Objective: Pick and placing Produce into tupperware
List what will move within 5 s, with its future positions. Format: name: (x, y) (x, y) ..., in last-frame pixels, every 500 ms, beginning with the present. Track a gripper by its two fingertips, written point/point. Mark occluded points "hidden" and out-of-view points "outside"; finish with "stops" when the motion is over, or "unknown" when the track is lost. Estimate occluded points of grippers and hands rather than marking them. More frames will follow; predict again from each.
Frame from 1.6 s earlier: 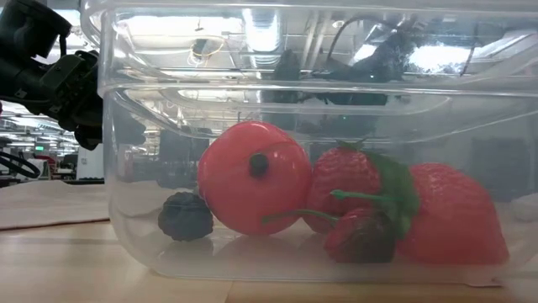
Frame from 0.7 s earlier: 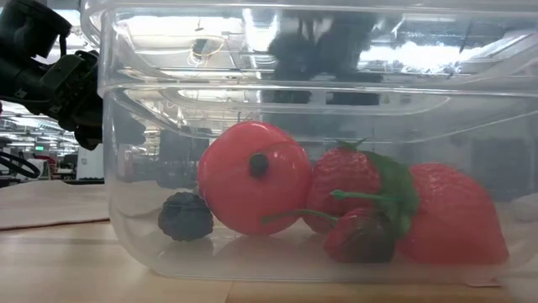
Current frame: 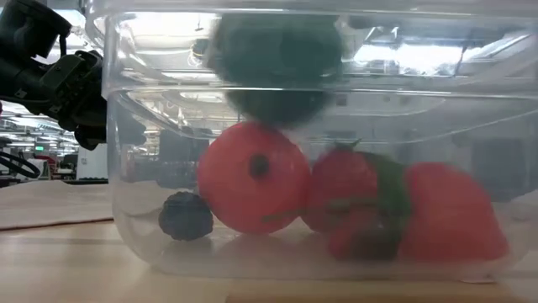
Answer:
green toy watermelon: (277, 56) (296, 72) (315, 88) (334, 104) stops
red toy tomato: (254, 178) (249, 178) (244, 178) (240, 178) stops
toy blackberry: (186, 216) (181, 218) (177, 219) (172, 221) stops
robot's right gripper: outside/(322, 27) (288, 6)/(333, 68) (266, 44)/(293, 71) (256, 68)/(285, 87) (290, 96)/(311, 108) (318, 116)/(321, 128) (315, 129)/(312, 138) (315, 92)/(311, 109) (319, 109)/(321, 123) (318, 159)/(318, 169) (309, 181)/(310, 188)

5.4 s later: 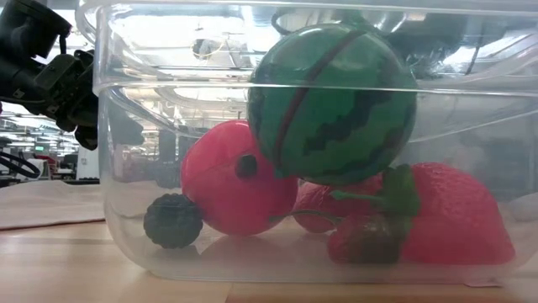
robot's right gripper: (304, 185)/(306, 192) (302, 183)/(305, 190) (305, 187)/(309, 192) (307, 189)/(310, 194) (301, 212)/(305, 211) (295, 212)/(298, 212) (294, 201)/(295, 202) (285, 104)/(286, 110) (292, 30)/(290, 44) (237, 57)/(244, 101) outside

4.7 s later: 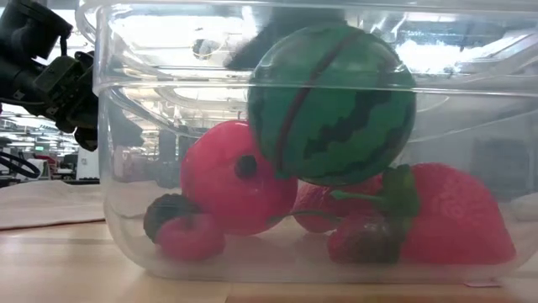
red toy cherry: (191, 237) (197, 238) (204, 239) stops
robot's left gripper: (141, 142)/(138, 134) (141, 142)/(138, 134) (145, 137)/(145, 129) (158, 94)/(152, 80) (166, 125)/(159, 113) (200, 156)/(196, 155) (211, 191)/(209, 196) (204, 197)/(204, 203) (203, 199)/(204, 202) (202, 201)/(202, 206) (200, 172)/(201, 176)
robot's right gripper: (233, 7)/(242, 73) outside (382, 7)/(381, 34) (394, 56)/(396, 81) (396, 56)/(398, 83) (410, 53)/(407, 83) (430, 55)/(422, 88) (430, 53)/(422, 87) (430, 53)/(422, 87) (428, 68)/(421, 98) (419, 82)/(416, 110)

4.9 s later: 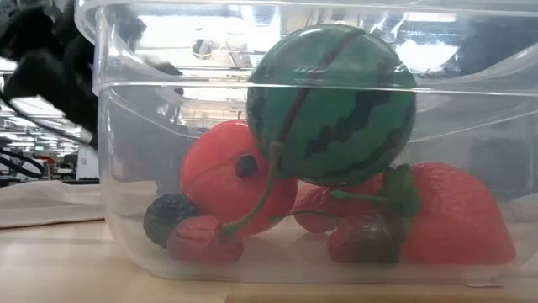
dark toy cherry: hidden hidden hidden hidden (193, 133) (195, 106) (199, 60) (199, 99) (196, 140) stops
robot's left gripper: (201, 184)/(202, 188) (172, 190)/(173, 195) (165, 195)/(167, 200) (167, 194)/(168, 197) (196, 167)/(197, 165) (225, 94)/(223, 84) outside (237, 35)/outside (247, 20)/outside (240, 128)/(245, 121) (253, 122)/(258, 110)
robot's right gripper: (419, 91)/(416, 117) (421, 79)/(416, 107) (419, 80)/(415, 108) (419, 80)/(415, 108) (417, 81)/(413, 108) (415, 82)/(412, 109) (415, 82)/(412, 109) (415, 82)/(412, 109) (415, 82)/(412, 109) (406, 76)/(407, 101) outside/(441, 19)

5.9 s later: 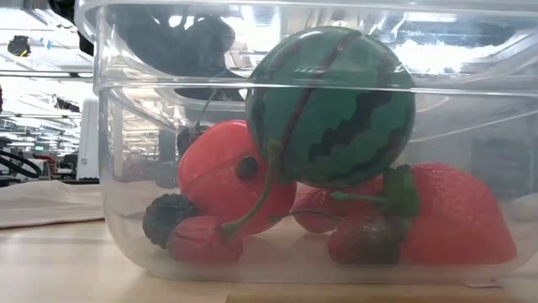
robot's left gripper: (251, 125)/(256, 118) (256, 117)/(262, 110) (237, 141)/(243, 138) (248, 140)/(251, 133) (258, 147)/(261, 138) (257, 174)/(258, 168) (255, 191)/(255, 189) (266, 199)/(267, 198) (268, 205)/(268, 206) (282, 162)/(282, 161) (292, 48)/(292, 45)
robot's right gripper: outside/(447, 4) (426, 55)/(424, 70) (418, 92)/(424, 103) stops

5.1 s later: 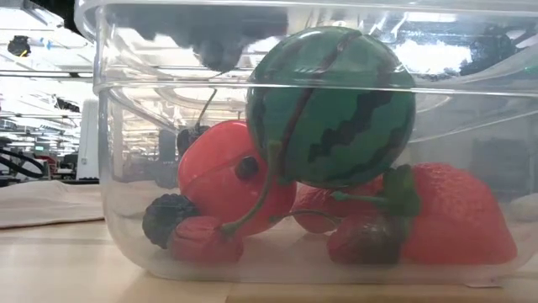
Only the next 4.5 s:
green toy watermelon: (331, 107) (331, 107) (332, 108) (342, 126) stops
robot's left gripper: (289, 29)/(288, 25) outside (353, 23)/outside outside outside (131, 31)/(107, 9) (124, 23)/(107, 5) (126, 37)/(116, 23) (137, 67)/(130, 59) (137, 69)/(131, 63)
robot's right gripper: (418, 94)/(424, 104) (418, 94)/(424, 104) (418, 94)/(424, 104) (418, 94)/(424, 104) (418, 94)/(424, 104) (418, 96)/(424, 103) (420, 83)/(416, 88) (475, 20)/(438, 49) (480, 29)/(445, 53) (482, 34)/(447, 57)

